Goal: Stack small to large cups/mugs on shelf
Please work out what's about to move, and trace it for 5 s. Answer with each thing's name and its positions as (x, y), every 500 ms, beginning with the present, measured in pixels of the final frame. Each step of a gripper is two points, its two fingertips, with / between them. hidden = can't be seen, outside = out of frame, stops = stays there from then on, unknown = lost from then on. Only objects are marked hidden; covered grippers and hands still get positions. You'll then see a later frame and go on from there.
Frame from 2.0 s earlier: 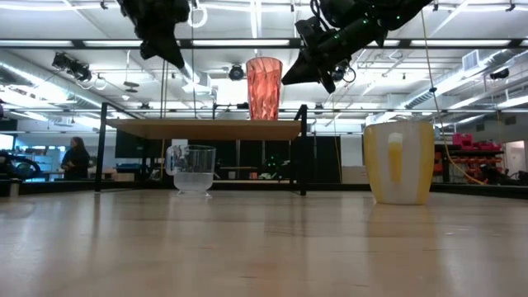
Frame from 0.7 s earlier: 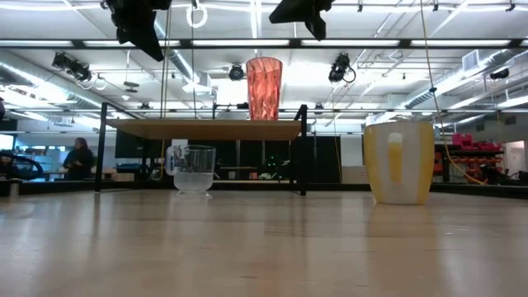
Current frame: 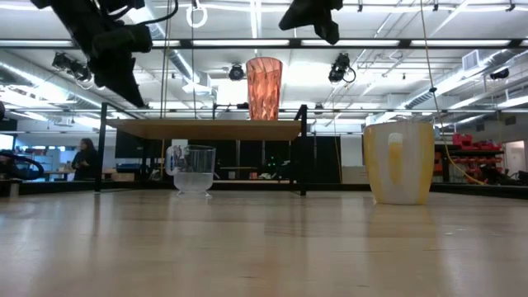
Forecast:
yellow and white striped mug: (398, 163) (398, 163) (398, 163) (398, 163) (398, 163) (397, 163) (392, 163) (379, 160) (364, 159) (356, 159) (356, 161)
robot's left gripper: (142, 107)/(142, 106) (136, 128)/(136, 127) (135, 127)/(135, 126) (136, 139)/(135, 138) (140, 136)/(139, 134) stops
robot's right gripper: (281, 26)/(282, 28) (346, 62)/(347, 63) (384, 81)/(386, 82) (402, 114)/(411, 114) (401, 133)/(410, 133) (400, 138)/(409, 138) (385, 137)/(393, 139) (374, 139)/(378, 140) (361, 142)/(364, 143) (354, 142)/(357, 144) (348, 151)/(352, 153)

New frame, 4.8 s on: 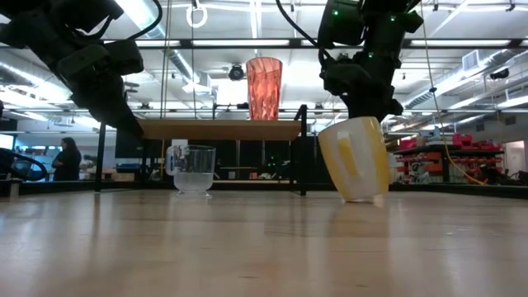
yellow and white striped mug: (356, 159) (356, 163) (355, 163) (355, 163) (355, 163) (355, 163) (355, 163) (349, 163) stops
robot's right gripper: (352, 146)/(355, 148) (346, 150)/(353, 153) (354, 132)/(361, 133) (395, 106)/(401, 106) (415, 84)/(422, 87) (423, 86)/(431, 90) (388, 115)/(397, 121) (365, 135)/(374, 139) (355, 134)/(364, 137) (363, 131)/(372, 135) (364, 145)/(372, 148)

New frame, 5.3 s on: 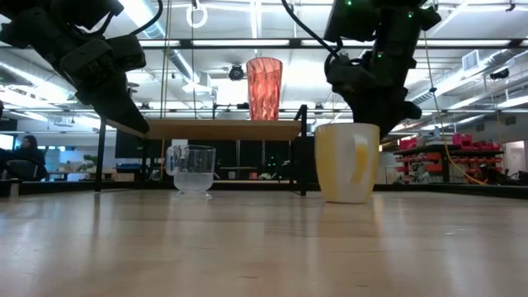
yellow and white striped mug: (347, 163) (324, 122) (289, 61) (239, 43) (224, 57) (215, 66) (217, 72) (219, 66) (221, 56) (219, 55) (212, 66)
robot's left gripper: (147, 130)/(146, 127) (147, 130)/(146, 127) (147, 129)/(146, 127) (154, 126)/(154, 124) (170, 117)/(171, 115) (183, 102)/(185, 100) (191, 86)/(193, 84) (191, 86)/(192, 84) (192, 81)/(194, 79) (175, 63)/(177, 62) (165, 63)/(167, 61)
robot's right gripper: (358, 151)/(365, 154) (335, 123)/(336, 124) (304, 59)/(305, 60) (255, 49)/(256, 50) (236, 63)/(237, 64) (230, 66)/(231, 66) (229, 71)/(230, 72) (228, 66)/(229, 66) (235, 35)/(236, 36) (234, 49)/(235, 50) (220, 64)/(221, 64)

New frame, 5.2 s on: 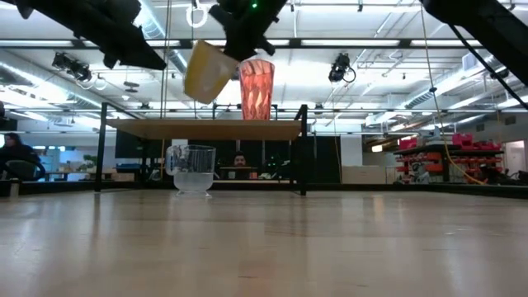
yellow and white striped mug: (210, 71) (257, 47) (226, 77) (222, 104) (220, 128) (218, 150) (212, 156) (207, 158) stops
robot's left gripper: (165, 67)/(166, 66) (156, 73)/(156, 71) (134, 90)/(133, 88) (125, 91)/(123, 89) (140, 109)/(138, 108) (146, 112)/(144, 110) (146, 112)/(144, 110) (147, 110)/(144, 108) (160, 104)/(157, 103) (176, 69)/(176, 65) (177, 90)/(178, 84)
robot's right gripper: (223, 67)/(224, 67) (271, 54)/(271, 55) (246, 81)/(247, 82) (235, 108)/(236, 108) (238, 123)/(239, 124) (235, 146)/(236, 146) (226, 143)/(231, 145) (217, 130)/(224, 134) (226, 116)/(233, 120) (303, 74)/(308, 75) (352, 75)/(357, 79)

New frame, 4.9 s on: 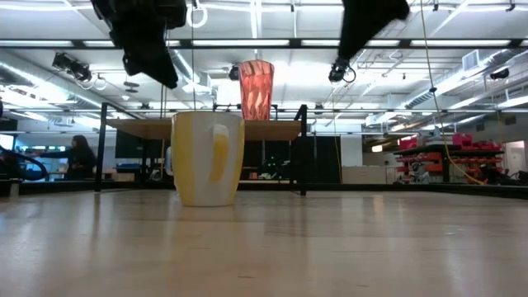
yellow and white striped mug: (208, 158) (206, 158) (204, 158) (201, 157) (194, 148) (197, 116) (200, 85) (203, 95) (210, 101) stops
robot's left gripper: (175, 87)/(176, 81) (192, 118)/(194, 112) (194, 140)/(196, 136) (196, 139)/(197, 138) (197, 127)/(197, 127) (194, 57)/(195, 57) (193, 65)/(194, 65) (198, 84)/(199, 84) (204, 94)/(205, 94) stops
robot's right gripper: (344, 58)/(349, 61) (368, 130)/(372, 133) (367, 133)/(371, 136) (366, 132)/(370, 135) (366, 133)/(370, 135) (367, 133)/(370, 135) (366, 134)/(368, 136) (351, 140)/(353, 141) stops

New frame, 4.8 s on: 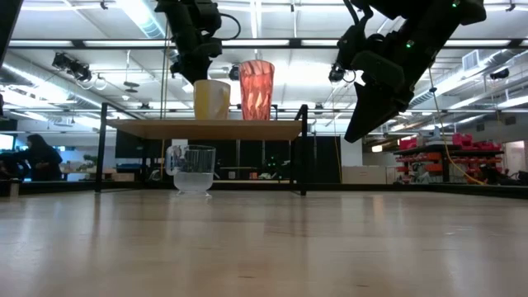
robot's left gripper: (203, 94)/(206, 93) (203, 94)/(206, 93) (199, 86)/(203, 85) (198, 65)/(202, 63) (191, 50)/(194, 48) (184, 59)/(186, 58) (170, 50)/(172, 48) (162, 54)/(164, 52) (171, 62)/(173, 61) (180, 80)/(182, 79) (183, 91)/(185, 90)
robot's right gripper: (348, 141)/(350, 142) (348, 141)/(350, 142) (347, 140)/(349, 141) (332, 131)/(334, 132) (311, 112)/(313, 114) (295, 103)/(298, 105) (273, 69)/(275, 71) (272, 71)/(274, 73) (267, 85)/(267, 85) (257, 84)/(257, 84) (234, 99)/(234, 99)

